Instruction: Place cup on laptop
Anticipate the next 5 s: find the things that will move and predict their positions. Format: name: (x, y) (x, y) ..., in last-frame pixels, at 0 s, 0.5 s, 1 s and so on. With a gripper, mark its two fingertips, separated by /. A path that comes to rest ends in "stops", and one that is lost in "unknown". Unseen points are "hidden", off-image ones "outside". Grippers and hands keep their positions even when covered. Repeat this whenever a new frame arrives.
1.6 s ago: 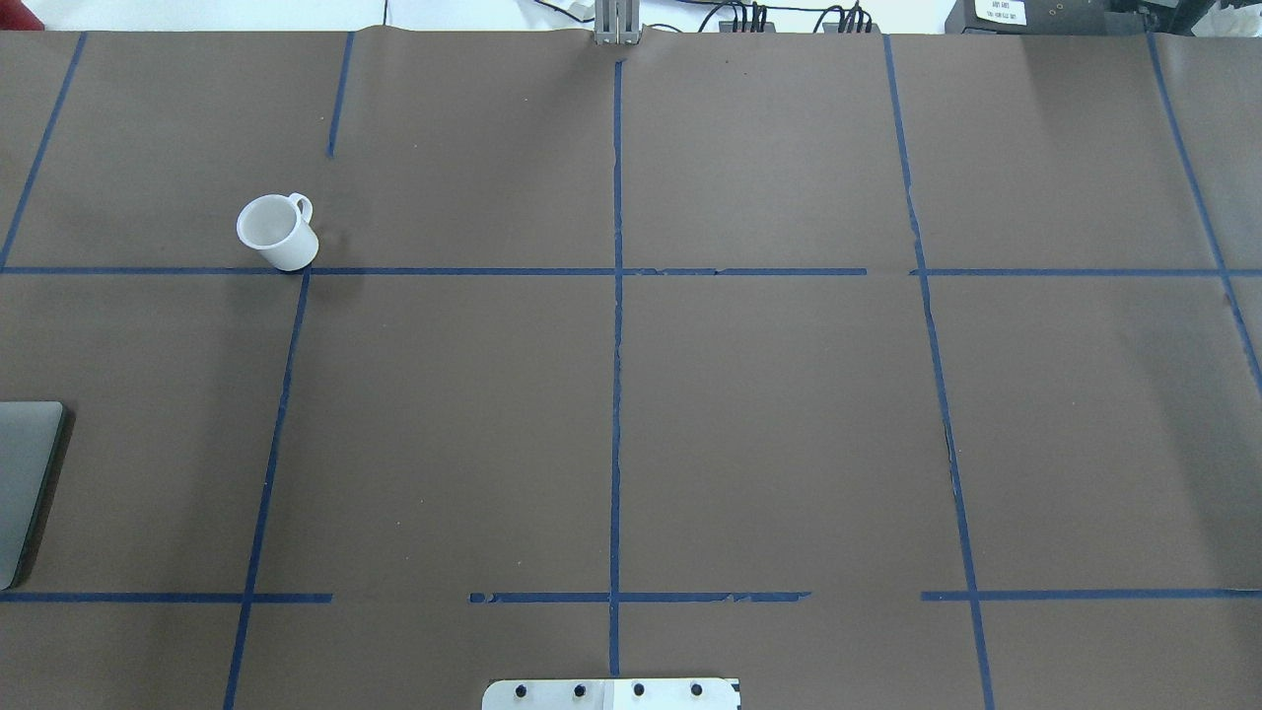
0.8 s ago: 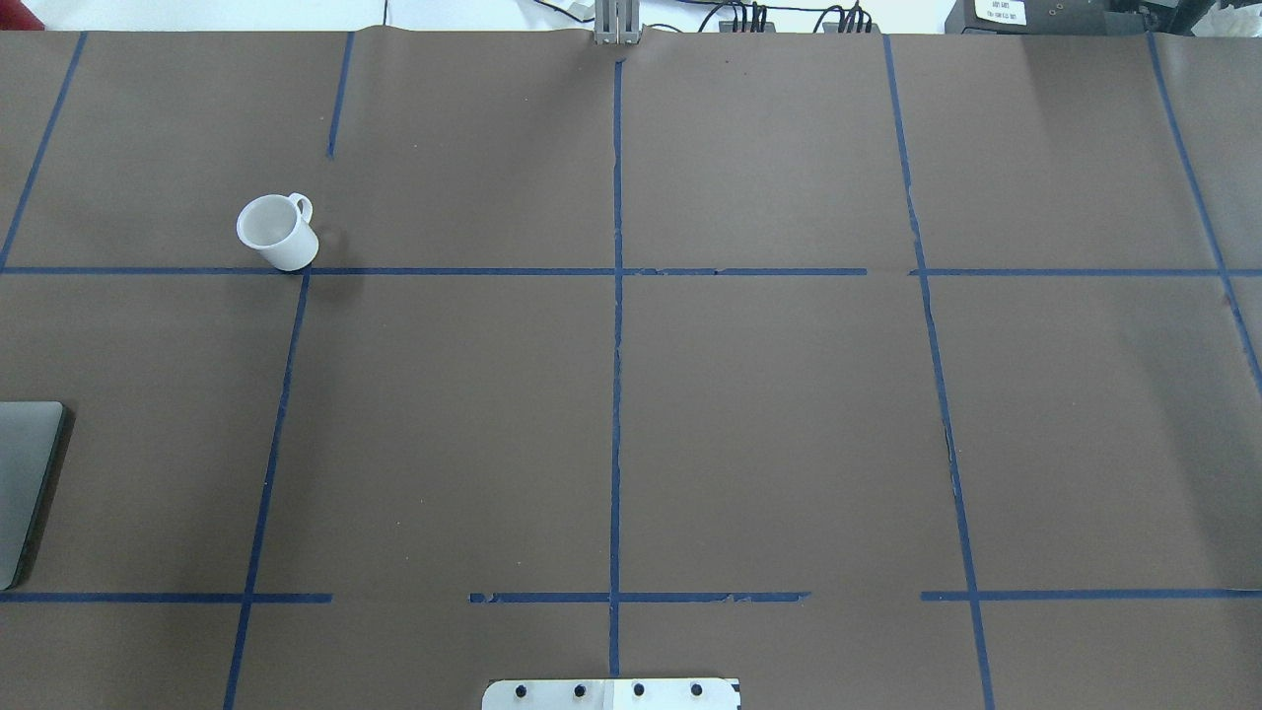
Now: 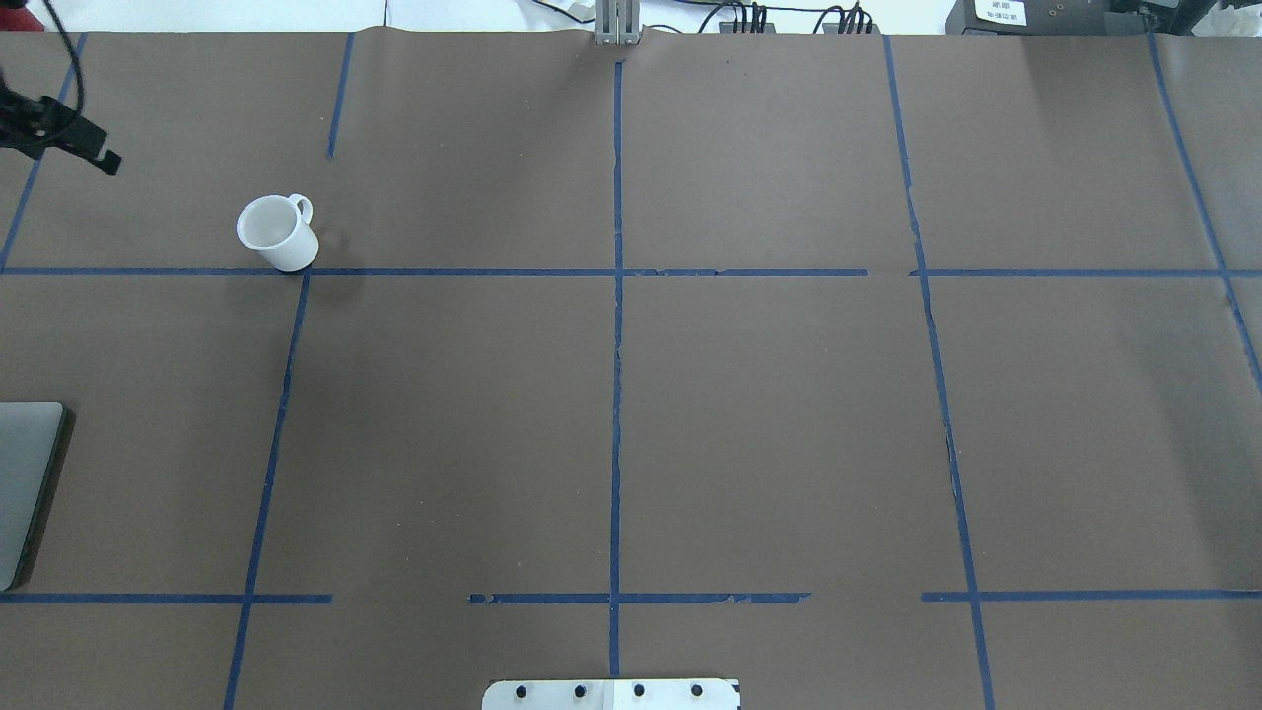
robot's left gripper: (41, 151)/(106, 167) (189, 142)/(255, 152) (251, 170)/(311, 183) (271, 198)/(324, 209) (292, 213)/(302, 215) (233, 181)/(244, 182) (77, 177)/(90, 179) outside outside outside outside

